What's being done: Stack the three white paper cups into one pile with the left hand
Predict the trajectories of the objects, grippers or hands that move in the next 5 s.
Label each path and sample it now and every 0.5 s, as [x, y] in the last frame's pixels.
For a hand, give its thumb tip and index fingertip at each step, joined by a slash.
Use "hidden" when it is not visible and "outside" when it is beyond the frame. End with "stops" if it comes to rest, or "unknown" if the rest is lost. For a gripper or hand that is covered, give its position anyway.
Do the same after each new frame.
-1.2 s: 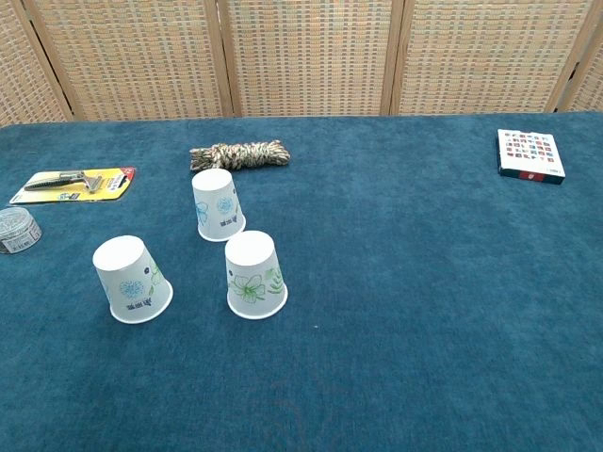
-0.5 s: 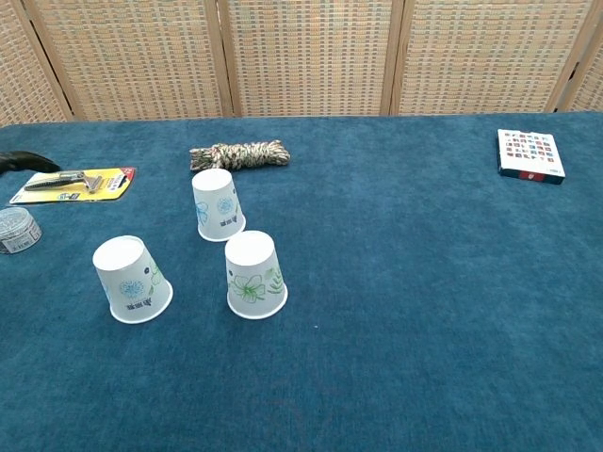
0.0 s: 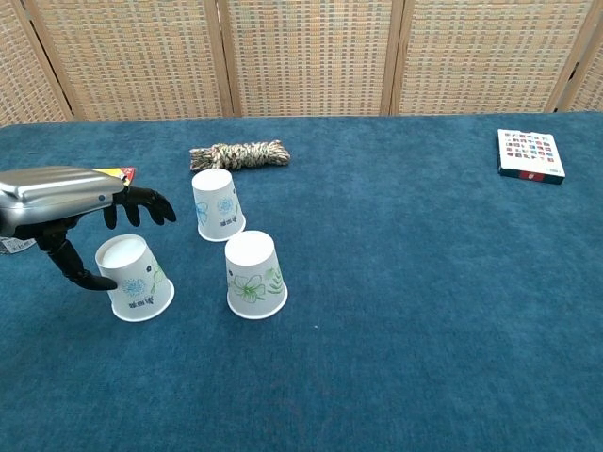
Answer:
white paper cup with blue and green flowers: [134, 278] [137, 271] [130, 247] [167, 204] [216, 216] [238, 238] [253, 269] stops
five-fingered robot hand: [117, 285]/[174, 220] [123, 284]/[155, 244] [119, 260]/[145, 220] [152, 217]/[181, 174] [200, 229]/[233, 186] [221, 232]/[266, 168] [210, 208]/[268, 117] [186, 184]/[229, 108] [197, 210]/[236, 151] [205, 215]/[234, 175] [210, 209]/[231, 179]

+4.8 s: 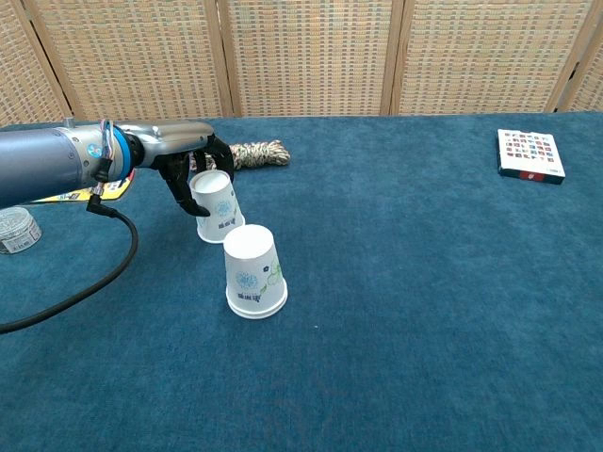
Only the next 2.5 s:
white paper cup with blue flowers: [217, 206] [218, 191] [221, 176] [230, 184] [245, 211] [252, 247]
five-fingered robot hand: [209, 214]/[231, 182] [211, 196]/[231, 166] [211, 180]/[236, 149] [214, 189]/[251, 153] [226, 215]/[273, 172] [217, 192]/[272, 110]

